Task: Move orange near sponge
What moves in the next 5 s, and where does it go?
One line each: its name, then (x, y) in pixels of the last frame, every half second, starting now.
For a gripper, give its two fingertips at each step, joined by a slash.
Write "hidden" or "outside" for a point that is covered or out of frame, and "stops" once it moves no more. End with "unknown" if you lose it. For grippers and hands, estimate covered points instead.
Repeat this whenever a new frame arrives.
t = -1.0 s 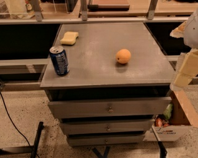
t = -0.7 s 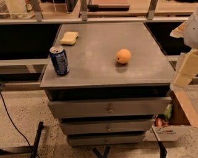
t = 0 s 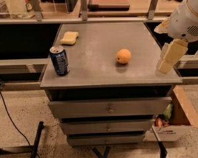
robot gripper: (160, 74)/(155, 30) (150, 67)/(149, 28) (144, 63)/(146, 28) (137, 64)/(141, 33) (129, 67)/(134, 36) (121, 70)/(127, 39) (119, 71)/(125, 42) (119, 70)/(123, 45) (117, 65)/(120, 51) stops

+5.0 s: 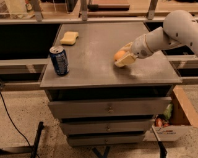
orange: (121, 58) (120, 55) (117, 46) (113, 40) (105, 36) (97, 35) (93, 35) (90, 36) (86, 37) (85, 37) (84, 37)
robot gripper: (116, 64)/(119, 51) (115, 62)/(118, 48) (113, 53)/(115, 40) (109, 46)/(112, 34) (101, 42)/(104, 29) (93, 41)/(96, 28) (89, 41)/(91, 28) (85, 42)/(88, 30) (82, 43)/(84, 31) (81, 43)/(83, 31) (80, 43)/(82, 31)

